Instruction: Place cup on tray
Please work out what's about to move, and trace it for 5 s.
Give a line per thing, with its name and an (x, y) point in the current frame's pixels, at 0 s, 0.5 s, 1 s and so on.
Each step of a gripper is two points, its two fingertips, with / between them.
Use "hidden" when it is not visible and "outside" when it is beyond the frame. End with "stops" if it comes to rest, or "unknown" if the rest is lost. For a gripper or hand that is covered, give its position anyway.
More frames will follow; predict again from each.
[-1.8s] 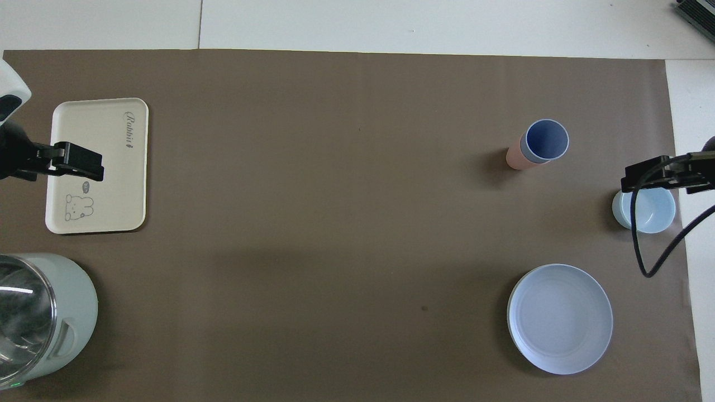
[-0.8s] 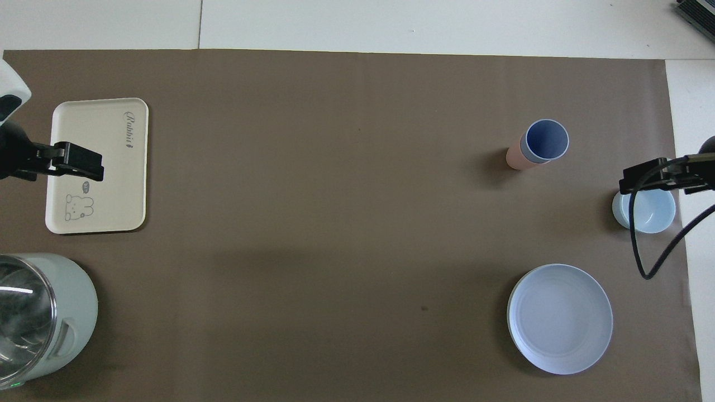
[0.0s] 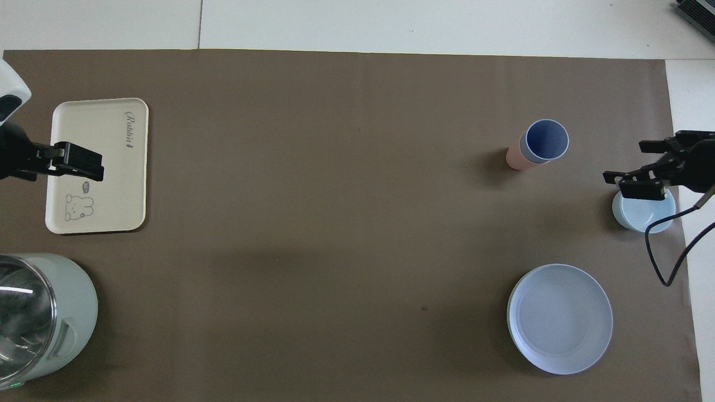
blue cup: (540, 144) (540, 144) (540, 144) (537, 141) (537, 138) (534, 142) (532, 143) (534, 127) (529, 116) (469, 132) (432, 149)
pink cup: (532, 148) (532, 148) (532, 148) (529, 147) (528, 145) (525, 148) (523, 148) (530, 133) (528, 122) (478, 141) hidden
robot's left gripper: (96, 173)/(32, 174) (96, 173)/(32, 174) (96, 173)/(32, 174) (96, 173)/(32, 174) (96, 173)/(32, 174) (96, 173)/(32, 174) (96, 173)/(32, 174) (96, 173)/(32, 174) (107, 175)/(42, 173) (166, 166)/(114, 171) (304, 127)/(267, 153)
robot's right gripper: (640, 146)/(606, 174) (600, 145)/(578, 172) (569, 142)/(549, 169) (552, 136)/(532, 162) (546, 134)/(527, 162) (534, 135)/(515, 164) (527, 132)/(507, 160) (528, 121)/(508, 146) (530, 110)/(508, 142) (481, 128)/(456, 163) (444, 147)/(423, 187)

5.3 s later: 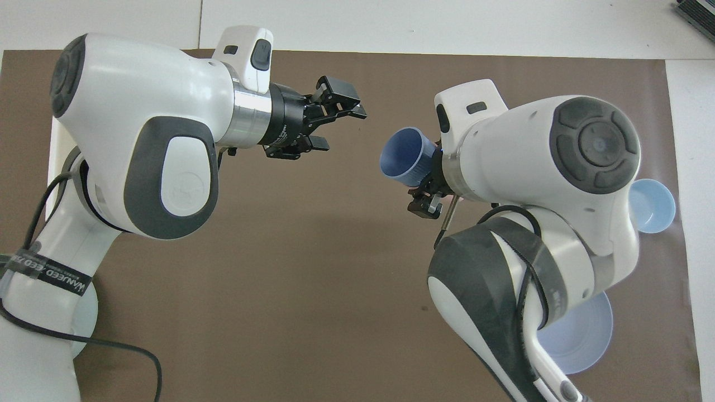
blue cup: (412, 159) (409, 160) (406, 153) (365, 131) (222, 86) (92, 100) (68, 132) (73, 147) stops
pink cup: hidden hidden hidden hidden (439, 158) (488, 119) (540, 100) (540, 114) (544, 136) (538, 139) (534, 141)
robot's left gripper: (360, 110)/(326, 141) (399, 150)/(368, 171) (391, 166)/(388, 168) (357, 139)/(354, 141) (197, 86)/(193, 88) (56, 102)/(53, 103) (41, 136)/(38, 137) (53, 135)/(27, 138) (49, 109)/outside (90, 120)/(30, 120) (76, 171)/(9, 171)
robot's right gripper: (436, 149)/(416, 190) (432, 150)/(412, 191) (433, 148)/(413, 189) (434, 146)/(414, 187) (443, 139)/(421, 179) (500, 97)/(475, 133) (542, 81)/(520, 111) (542, 100)/(519, 126) (546, 118)/(526, 145) (541, 122)/(520, 148) (544, 123)/(520, 153)

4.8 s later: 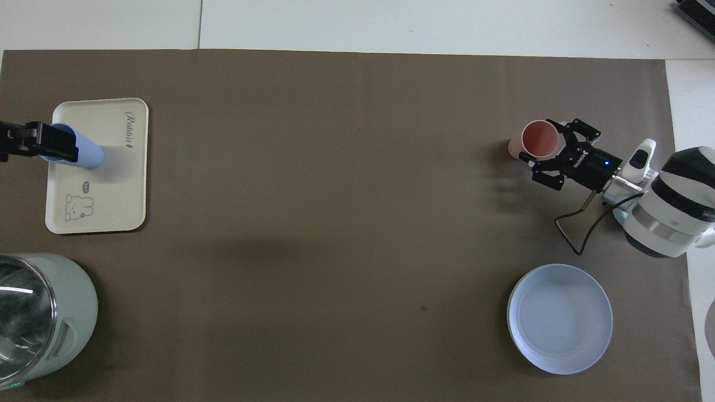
robot's left gripper: (69, 153)/(3, 153) (78, 166)/(12, 166) (84, 164)/(22, 166) (86, 172)/(24, 175) (87, 173)/(25, 176) (85, 173)/(24, 176) (85, 173)/(24, 176) (85, 173)/(24, 176) (80, 169)/(18, 171) (72, 169)/(7, 171) (72, 169)/(7, 171)
robot's right gripper: (544, 122)/(520, 152) (544, 123)/(520, 153) (553, 113)/(527, 145) (582, 107)/(557, 143) (583, 117)/(549, 151) (590, 149)/(545, 171) (665, 184)/(609, 183) outside/(668, 187) outside/(669, 186) outside/(657, 194) (711, 198)/(647, 196)

